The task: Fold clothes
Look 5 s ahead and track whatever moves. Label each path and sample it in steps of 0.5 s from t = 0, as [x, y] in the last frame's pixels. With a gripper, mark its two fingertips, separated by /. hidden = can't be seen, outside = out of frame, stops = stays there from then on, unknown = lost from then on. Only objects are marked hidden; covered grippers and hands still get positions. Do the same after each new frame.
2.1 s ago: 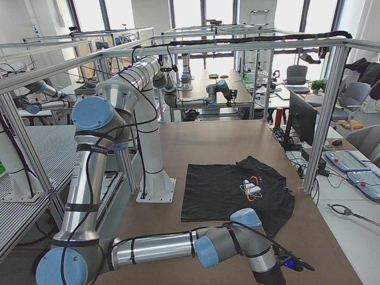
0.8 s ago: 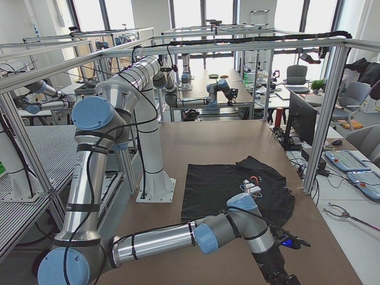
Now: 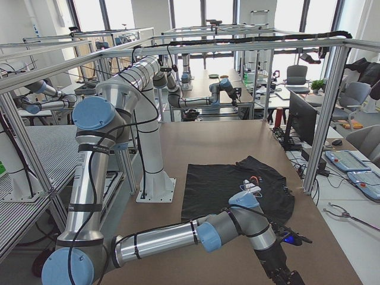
left gripper: [234, 106]/[237, 106] [240, 120]/[242, 119] [246, 133]/[248, 132] [252, 147]/[254, 145] [251, 153]/[252, 151] [249, 157]/[250, 155] [249, 157]/[250, 156] [249, 157]/[250, 157] [252, 158]/[252, 157] [255, 158]/[255, 157] [256, 164]/[257, 163]

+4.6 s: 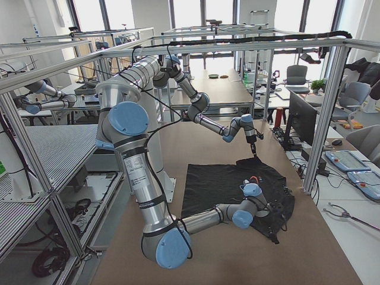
left gripper: [255, 158]/[256, 157] [256, 166]/[257, 165] [257, 173]/[258, 172] [257, 176]/[258, 173] [257, 176]/[258, 173] [257, 176]/[258, 173] [257, 176]/[258, 173] [259, 173]/[259, 170] [260, 168]/[261, 165] stops
right gripper: [278, 243]/[275, 239] [278, 243]/[275, 239] [278, 243]/[275, 239] [278, 243]/[275, 239] [275, 242]/[272, 238] [272, 240]/[270, 237] [268, 238]/[267, 237] [270, 226]/[268, 225] [273, 212]/[269, 211] [268, 204]/[264, 203] [263, 196]/[258, 195]

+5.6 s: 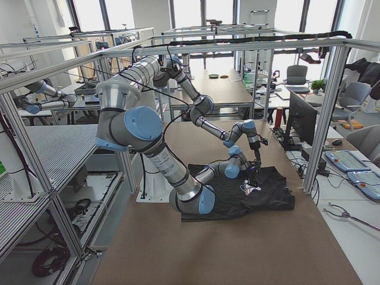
left gripper: [259, 165]/[260, 163] [250, 163]/[251, 161] [241, 161]/[242, 158] [231, 159]/[232, 156] [214, 161]/[215, 159] [195, 164]/[197, 162] [193, 165]/[194, 162] [190, 165]/[192, 163] stops
right gripper: [256, 186]/[251, 186] [246, 192]/[241, 192] [236, 198]/[231, 198] [227, 203]/[221, 203] [206, 206]/[200, 206] [185, 210]/[179, 209] [183, 211]/[177, 210] [181, 212]/[175, 211] stops

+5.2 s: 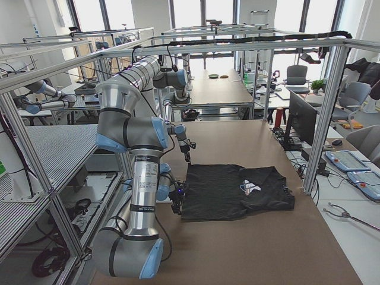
black T-shirt: [236, 191] [236, 191] [236, 191] [236, 191] [237, 190] [238, 189] [238, 187] [230, 186] [223, 187] [218, 188] [225, 188]
left gripper: [189, 165]/[190, 164] [189, 165]/[190, 164] [189, 165]/[190, 164] [189, 165]/[190, 164] [192, 160]/[193, 160] [195, 155]/[195, 154] [197, 149]/[198, 149] [190, 145]/[190, 145] [187, 145]/[188, 144] [186, 144]/[187, 144] [209, 146]/[210, 145]
right gripper: [180, 215]/[175, 213] [180, 216]/[176, 214] [181, 218]/[178, 216] [181, 220]/[179, 218] [185, 213]/[183, 212] [190, 205]/[188, 204] [194, 197]/[193, 197] [182, 195]/[180, 195] [178, 194]/[176, 193] [176, 192]/[174, 192] [203, 195]/[201, 194]

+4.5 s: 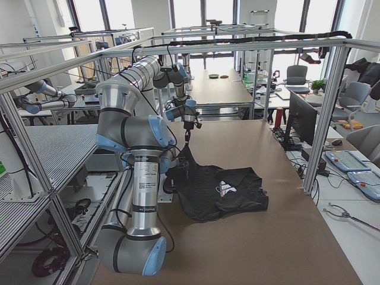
black T-shirt: [218, 188] [226, 188] [233, 189] [239, 188] [244, 187] stops
left gripper: [186, 144]/[187, 144] [210, 146]/[211, 145] [234, 147]/[234, 146] [246, 149]/[247, 148] [257, 150]/[257, 150] [257, 155]/[258, 154] [245, 157]/[246, 155] [229, 157]/[230, 156] [223, 161]/[224, 159] [220, 163]/[220, 162] [222, 161]/[223, 160]
right gripper: [176, 192]/[174, 192] [204, 195]/[202, 195] [232, 198]/[231, 197] [249, 201]/[247, 201] [264, 205]/[262, 204] [265, 207]/[261, 205] [262, 210]/[258, 207] [258, 214]/[255, 210] stops

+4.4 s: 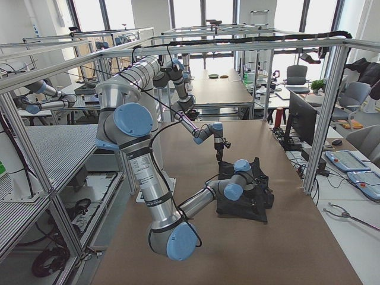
black T-shirt: [245, 190] [244, 189] [244, 188] [249, 185] [253, 182] [256, 183] stops
left gripper: [219, 164]/[220, 162] [222, 161]/[222, 160] [226, 159]/[226, 158] [247, 158]/[247, 158] [265, 157]/[265, 156] [269, 156]/[270, 155] [272, 155]/[274, 153] stops
right gripper: [257, 214]/[254, 210] [257, 215]/[254, 211] [257, 216]/[254, 211] [257, 216]/[254, 211] [257, 215]/[254, 211] [259, 212]/[255, 209] [258, 210]/[253, 207] [251, 207]/[246, 206] [246, 206]/[242, 204] [243, 204]/[240, 203] [237, 204]/[235, 203]

